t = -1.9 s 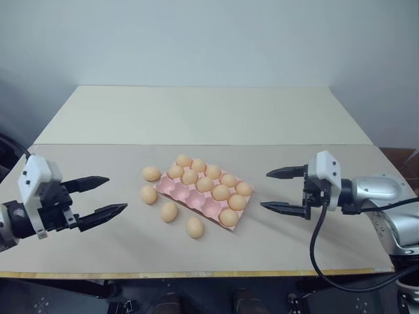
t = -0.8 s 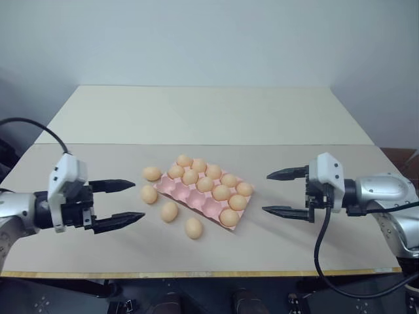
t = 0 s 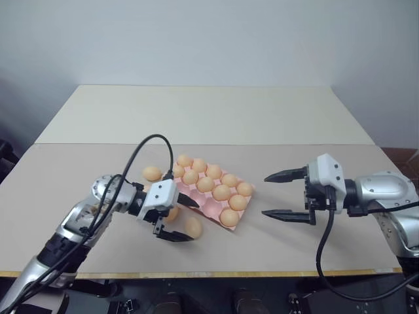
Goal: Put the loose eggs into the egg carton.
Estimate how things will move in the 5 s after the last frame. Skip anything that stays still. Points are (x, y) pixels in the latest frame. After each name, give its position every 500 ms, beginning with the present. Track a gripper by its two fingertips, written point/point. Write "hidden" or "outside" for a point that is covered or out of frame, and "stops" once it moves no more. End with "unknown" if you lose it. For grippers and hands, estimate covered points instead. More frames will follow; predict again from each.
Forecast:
brown egg: (194, 228) (194, 228) (193, 230) (202, 220) (210, 210) (213, 206) stops
brown egg: (169, 211) hidden hidden hidden (169, 211) (169, 211) (169, 211) (169, 211) (169, 211) (169, 212) (177, 200)
left gripper: (199, 207)/(194, 239) (203, 215)/(192, 249) (201, 222)/(194, 243) (210, 204)/(206, 230) (219, 187)/(218, 217) (183, 171)/(187, 201) (116, 180)/(126, 209) (125, 187)/(134, 218) (163, 198)/(165, 228) (177, 202)/(177, 228) (186, 191)/(187, 211)
right gripper: (264, 180)/(261, 212) (266, 181)/(263, 213) (266, 178)/(262, 210) (266, 177)/(262, 209) (266, 176)/(261, 208) (266, 175)/(261, 207) (266, 177)/(261, 208) (266, 175)/(261, 207) (266, 174)/(260, 205) (268, 172)/(261, 203) (269, 170)/(262, 202)

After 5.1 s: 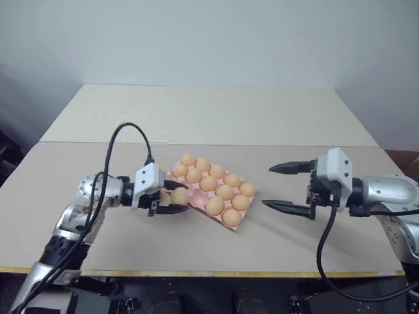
brown egg: (179, 197) (199, 189) (198, 195) stops
brown egg: hidden (149, 194) (149, 194) (149, 194) (149, 194) (149, 194) (149, 194) (148, 192) (187, 177) (183, 190) (183, 190)
left gripper: (189, 188)/(189, 207) (187, 173)/(192, 195) (139, 163)/(147, 189) (115, 171)/(126, 198) (131, 175)/(142, 200) (148, 178)/(158, 201) (158, 181)/(166, 202) (162, 183)/(166, 200) (198, 166)/(204, 185) (173, 158)/(181, 183) (102, 170)/(116, 196)
right gripper: (269, 169)/(262, 201) (269, 169)/(262, 201) (270, 169)/(263, 200) (270, 170)/(264, 201) (271, 169)/(265, 201) (272, 168)/(266, 200) (273, 167)/(266, 201) (273, 167)/(266, 200) (274, 167)/(266, 200) (274, 166)/(266, 198) (275, 166)/(269, 196)

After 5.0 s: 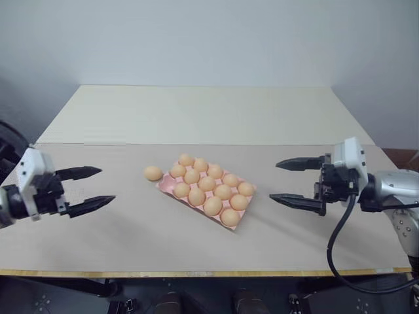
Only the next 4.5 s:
brown egg: (153, 173) (153, 173) (156, 172) (156, 172) (156, 172) (151, 158) (166, 169) (169, 180) stops
left gripper: (102, 170)/(116, 196) (105, 174)/(119, 201) (128, 151)/(147, 169) (156, 154)/(172, 169) (160, 161)/(169, 172) (160, 150)/(168, 159) (179, 162)/(185, 173) (173, 159)/(183, 181) (127, 168)/(143, 193) (107, 171)/(126, 196)

